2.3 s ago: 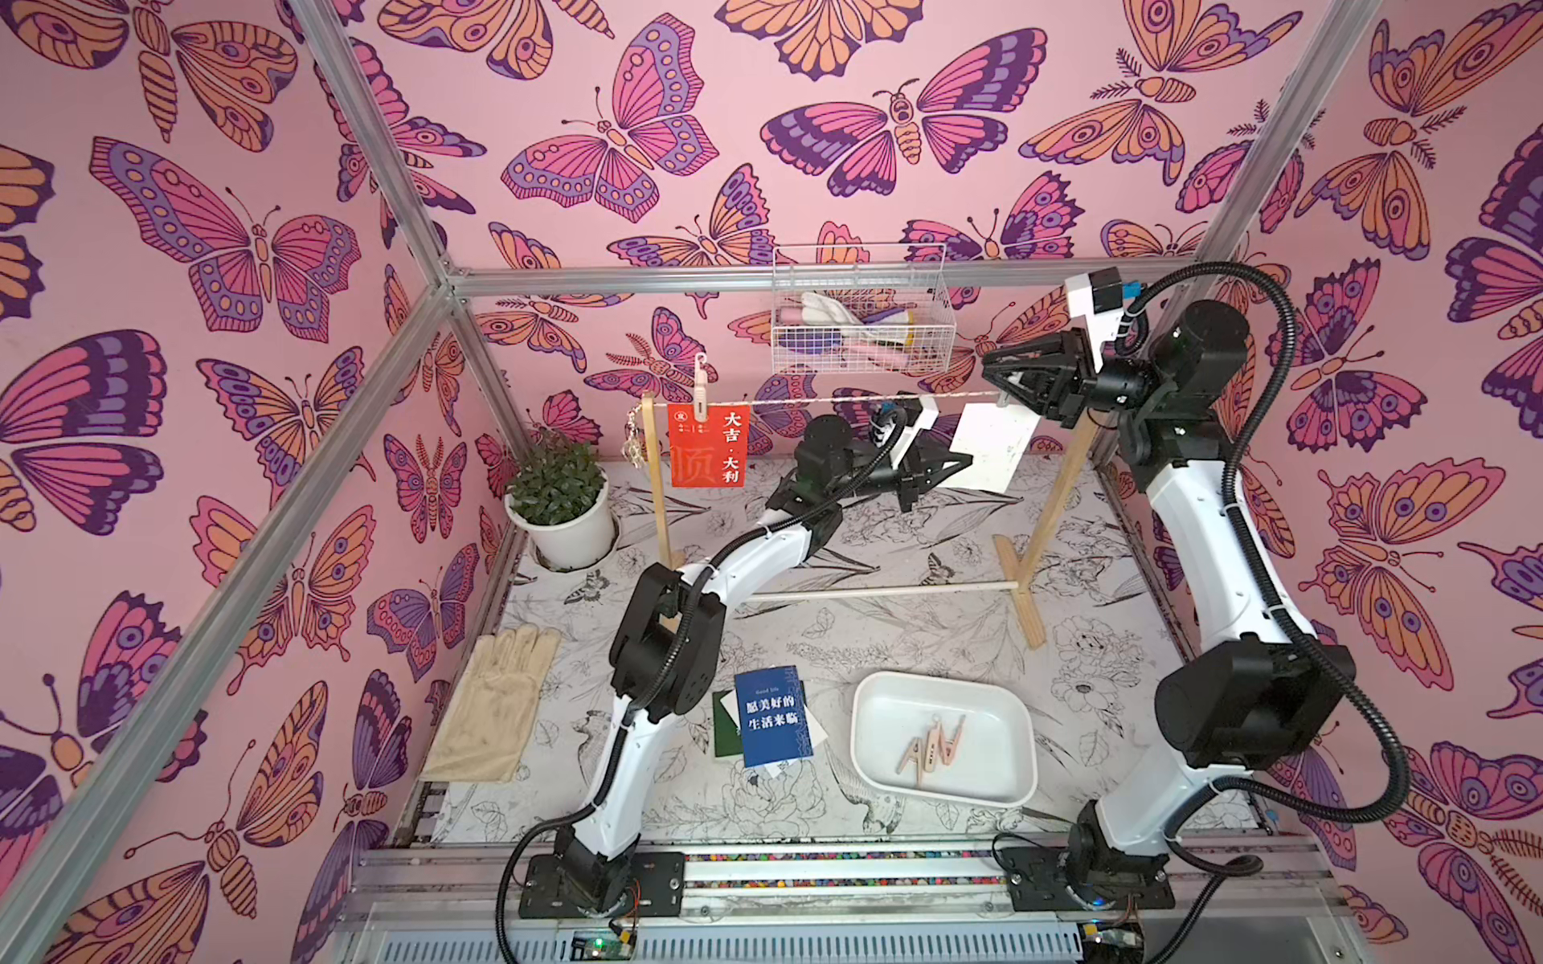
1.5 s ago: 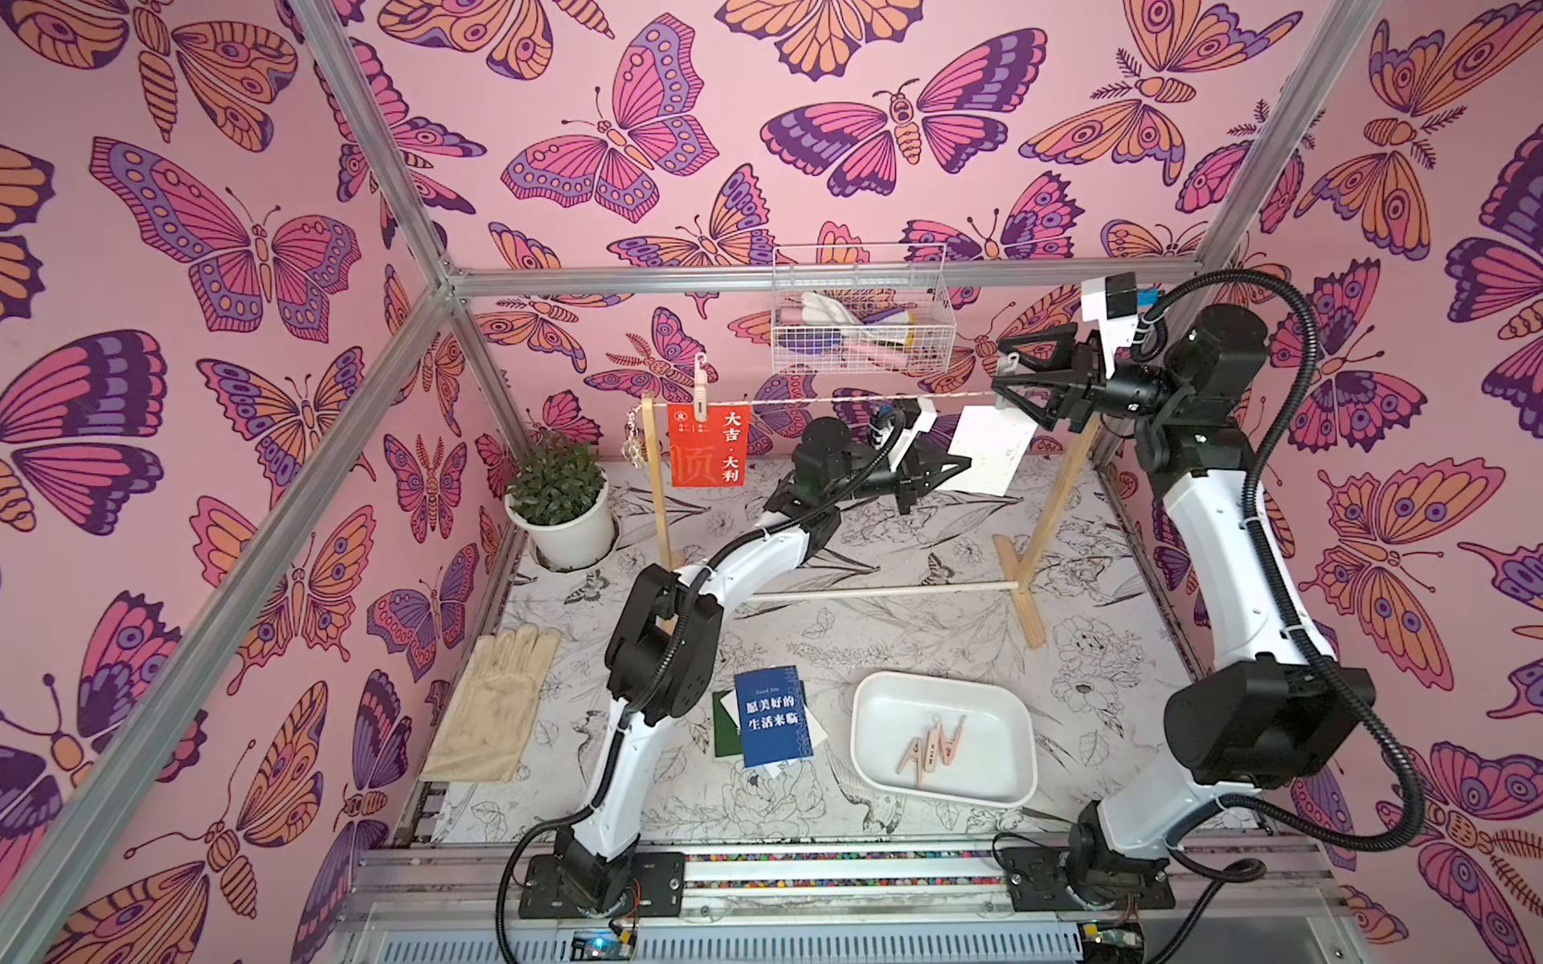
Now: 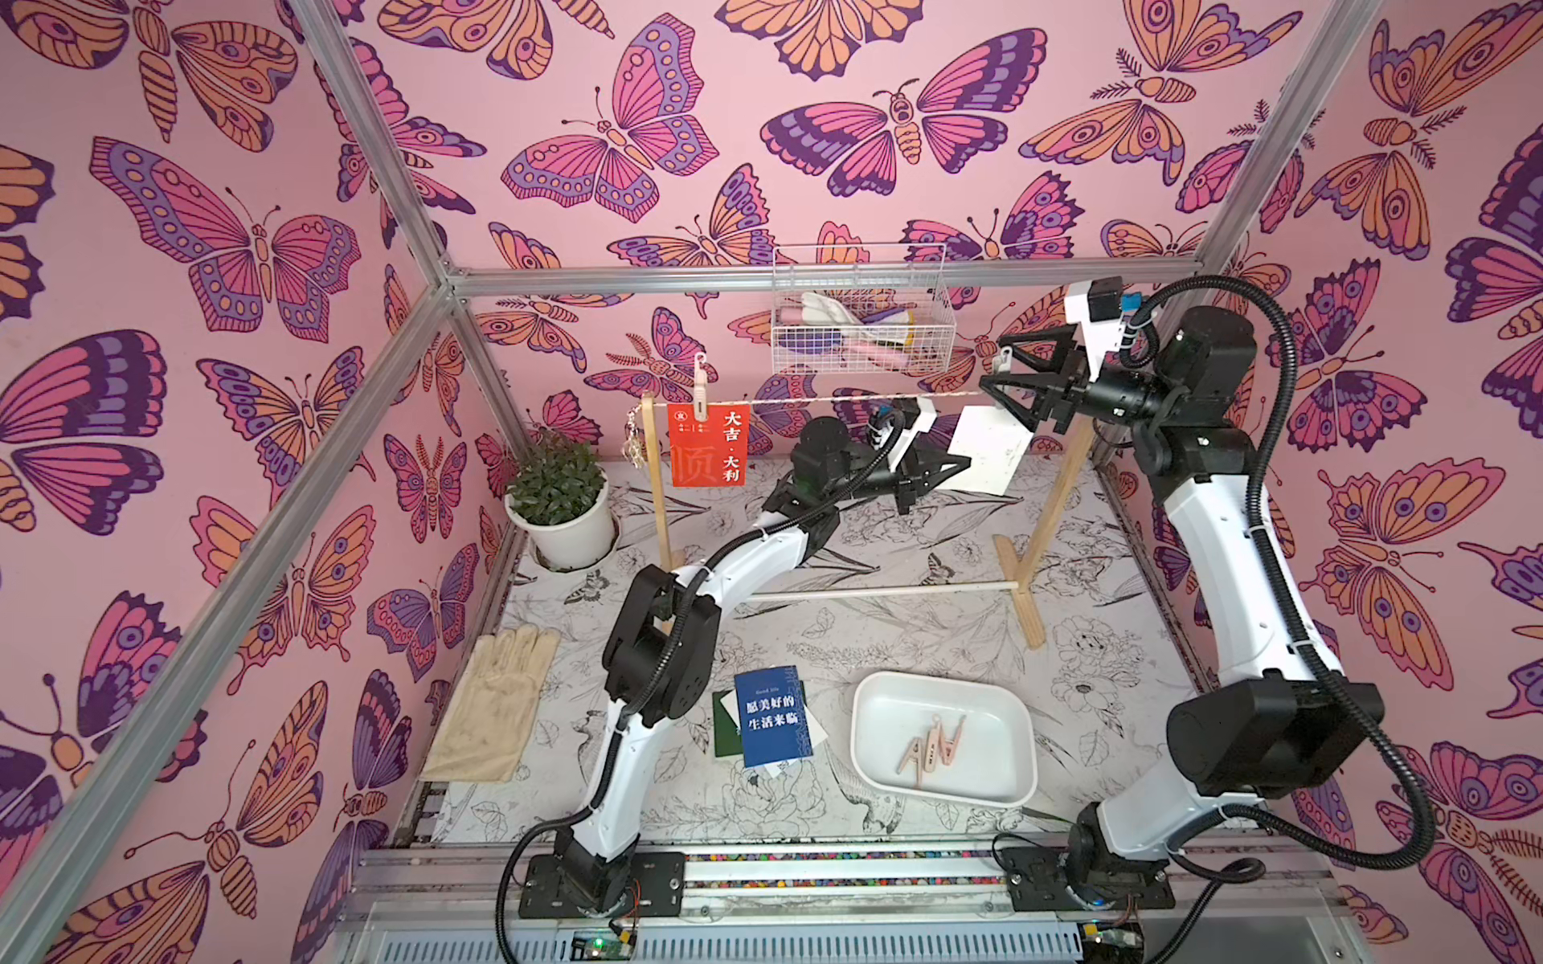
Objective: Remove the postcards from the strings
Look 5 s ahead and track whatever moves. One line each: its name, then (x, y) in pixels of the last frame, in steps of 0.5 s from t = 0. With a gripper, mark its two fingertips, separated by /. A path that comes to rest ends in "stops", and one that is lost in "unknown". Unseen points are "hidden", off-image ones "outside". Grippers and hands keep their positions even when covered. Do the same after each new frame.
white postcard: (988, 448) (986, 449) (985, 452) (984, 453) (984, 453) (984, 457) (962, 504) (946, 550) (922, 578) (885, 604) (831, 635)
robot's left gripper: (973, 460)/(974, 462) (972, 461)/(973, 463) (972, 464)/(972, 465) (970, 467)/(971, 468) (971, 465)/(971, 467) (970, 465)/(971, 466) (946, 517)/(947, 518) (930, 571)/(931, 572) (904, 587)/(905, 588) (871, 613)/(872, 615) (815, 653)/(816, 653)
robot's right gripper: (982, 378)/(1001, 343) (980, 381)/(998, 347) (973, 385)/(990, 351) (975, 384)/(985, 358) (977, 379)/(983, 363) (978, 373)/(981, 366) (979, 367)/(983, 360) (979, 362)/(984, 356) (959, 391)/(986, 354) (1007, 401)/(1050, 365) (1004, 482)/(1036, 475)

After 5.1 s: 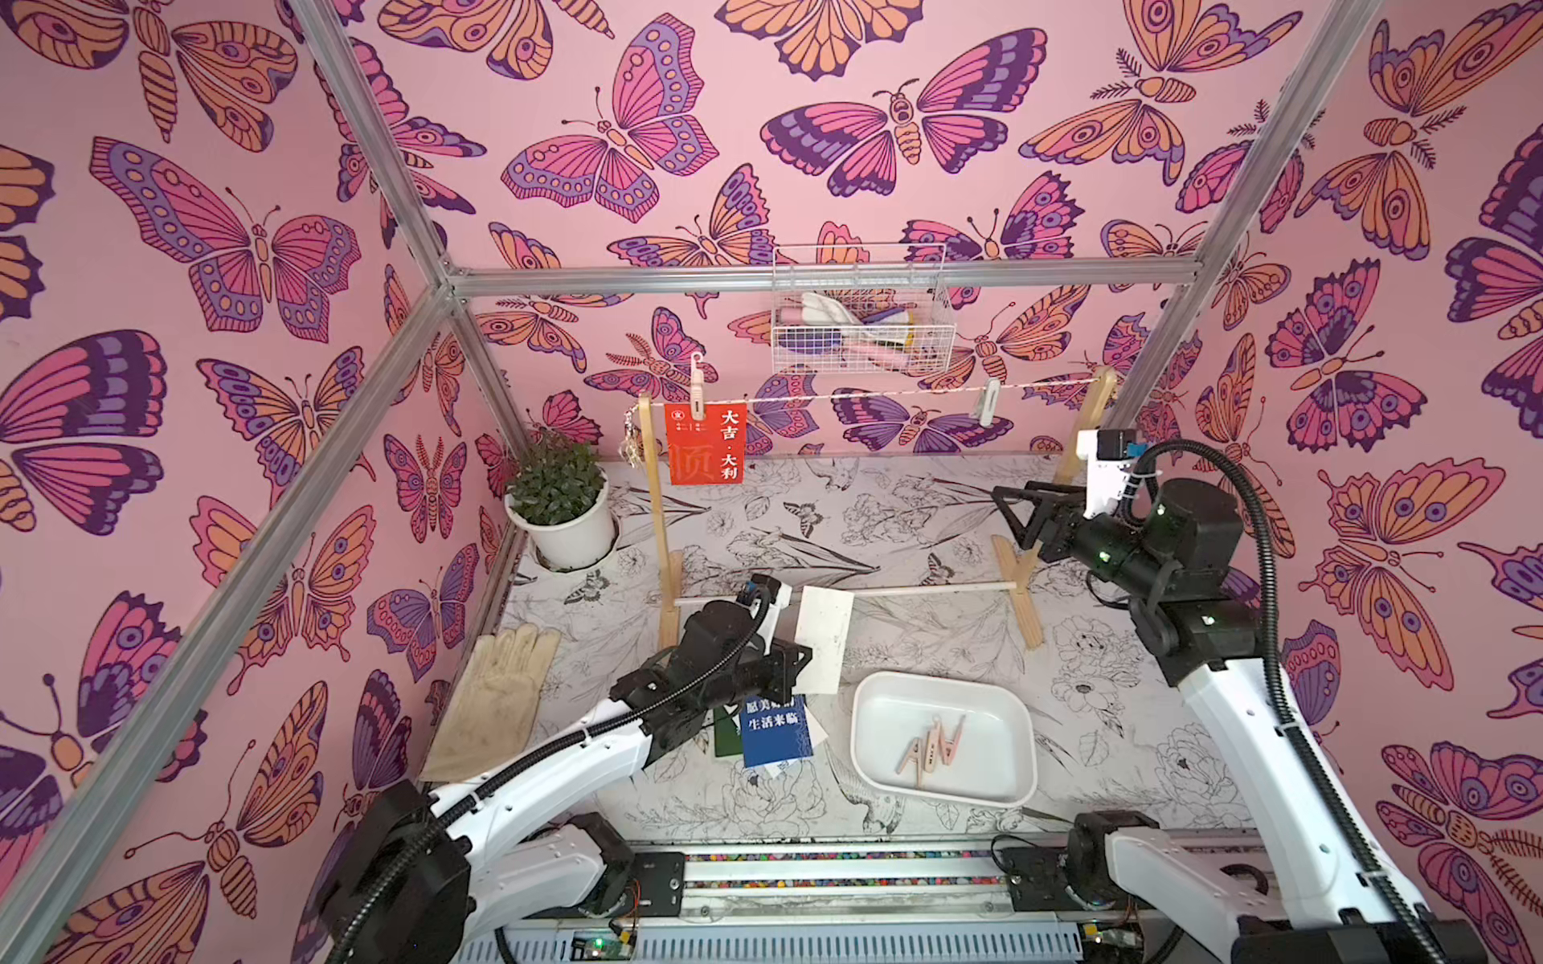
white postcard: (820, 641) (800, 683) (793, 696) stops
robot's left gripper: (809, 652)/(810, 653) (759, 693)/(796, 688) (760, 646)/(812, 653) (806, 621)/(852, 637) (817, 617)/(861, 630) (821, 623)/(865, 636) (833, 624)/(877, 636) stops
robot's right gripper: (997, 490)/(1027, 486) (970, 481)/(999, 471) (953, 478)/(980, 456) (964, 424)/(990, 396) (949, 408)/(968, 384) (949, 411)/(957, 393) (963, 410)/(969, 395) stops

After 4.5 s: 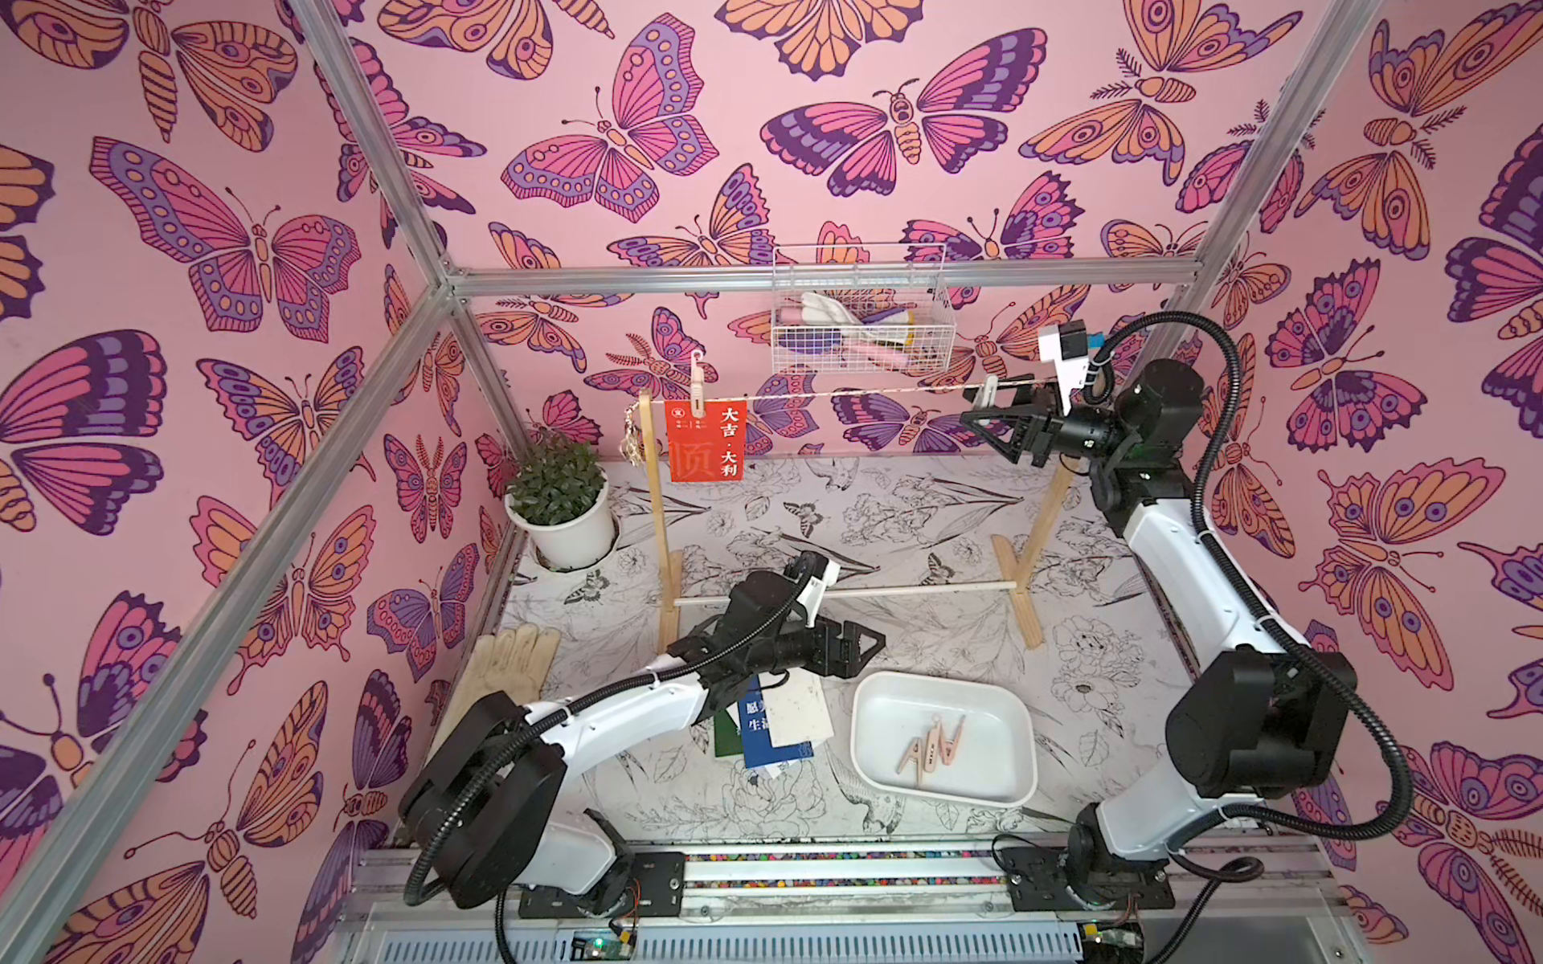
grey clothespin: (986, 398) (988, 396) (987, 400) (984, 408) (972, 445) (945, 557) (906, 692) (884, 744) stops
robot's left gripper: (842, 628)/(885, 641) (845, 626)/(888, 639) (847, 628)/(889, 641) (848, 631)/(890, 644) (848, 629)/(891, 643) (786, 586)/(834, 624) (697, 599)/(757, 643) (697, 583)/(764, 621) (667, 535)/(735, 571) (683, 587)/(743, 606) (724, 570)/(775, 582)
robot's right gripper: (963, 416)/(966, 393) (963, 413)/(965, 398) (962, 413)/(963, 405) (961, 416)/(962, 407) (958, 444)/(960, 436) (929, 565)/(936, 559) (911, 704)/(921, 699) (915, 718)/(944, 703) (876, 576)/(890, 546) (734, 439)/(750, 397) (693, 402)/(712, 363)

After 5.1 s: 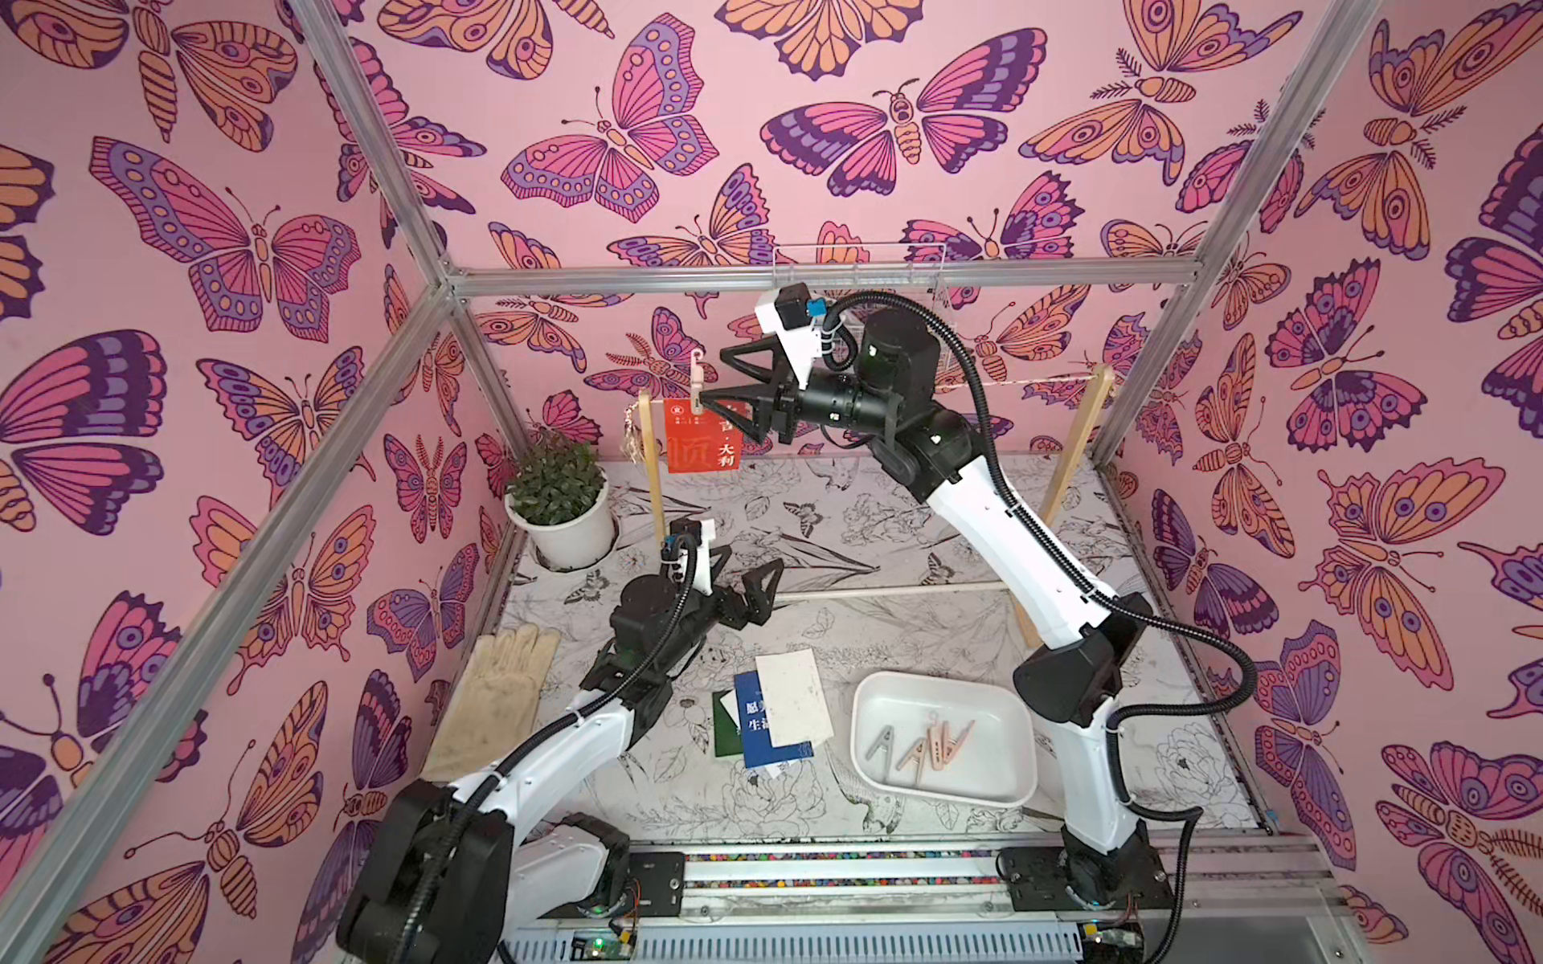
red postcard with white back: (704, 434) (704, 440) (704, 443) (702, 444) (702, 448) (707, 452) (709, 455) (709, 479) (709, 487) (711, 489) (713, 525)
pale pink clothespin: (694, 381) (696, 384) (697, 386) (699, 388) (699, 392) (695, 401) (694, 404) (698, 395) (710, 390) (752, 383) (863, 515)
robot's left gripper: (730, 548)/(781, 562) (724, 496)/(777, 507) (715, 476)/(768, 491) (708, 475)/(761, 488) (708, 477)/(761, 489) (707, 475)/(760, 486) (708, 474)/(759, 485) (711, 475)/(760, 486) (713, 476)/(761, 487) (721, 476)/(767, 491) (727, 491)/(772, 516)
robot's right gripper: (700, 395)/(720, 356) (706, 397)/(726, 356) (707, 403)/(723, 363) (701, 403)/(717, 365) (692, 407)/(701, 373) (690, 401)/(693, 387) (690, 398)/(692, 388) (695, 385)/(697, 378) (706, 376)/(708, 368) (752, 370)/(756, 361) (873, 492)/(879, 485)

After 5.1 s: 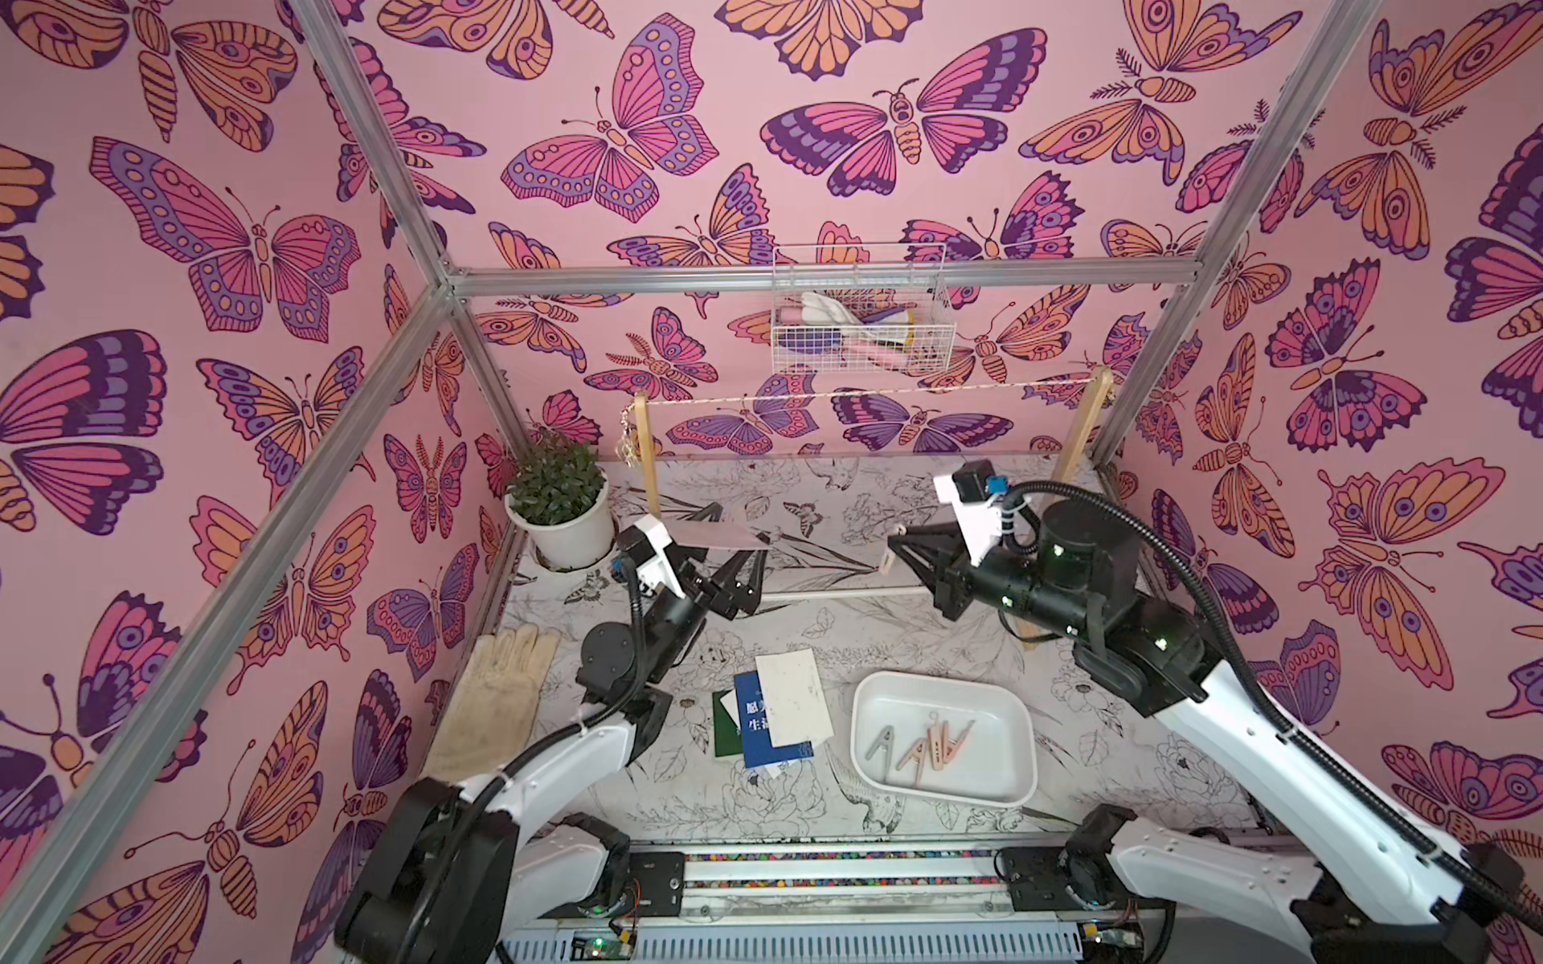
red postcard with white back: (714, 535) (705, 628) (721, 656) (783, 709) (787, 732) stops
pale pink clothespin: (892, 549) (933, 720) (938, 745) stops
robot's left gripper: (720, 506)/(765, 535) (712, 597)/(758, 634) (715, 647)/(759, 656) (731, 694)/(774, 691) (691, 661)/(743, 657) (576, 553)/(640, 532) (550, 617)/(603, 589) (559, 581)/(618, 568) (599, 593)/(656, 587) (610, 595)/(669, 595) (598, 588)/(659, 585)
robot's right gripper: (891, 540)/(897, 534) (928, 696)/(935, 693) (919, 716)/(957, 706) (942, 670)/(987, 659) (944, 665)/(990, 655) (996, 541)/(1054, 545) (1071, 626)/(1123, 643) (1020, 596)/(1070, 604) stops

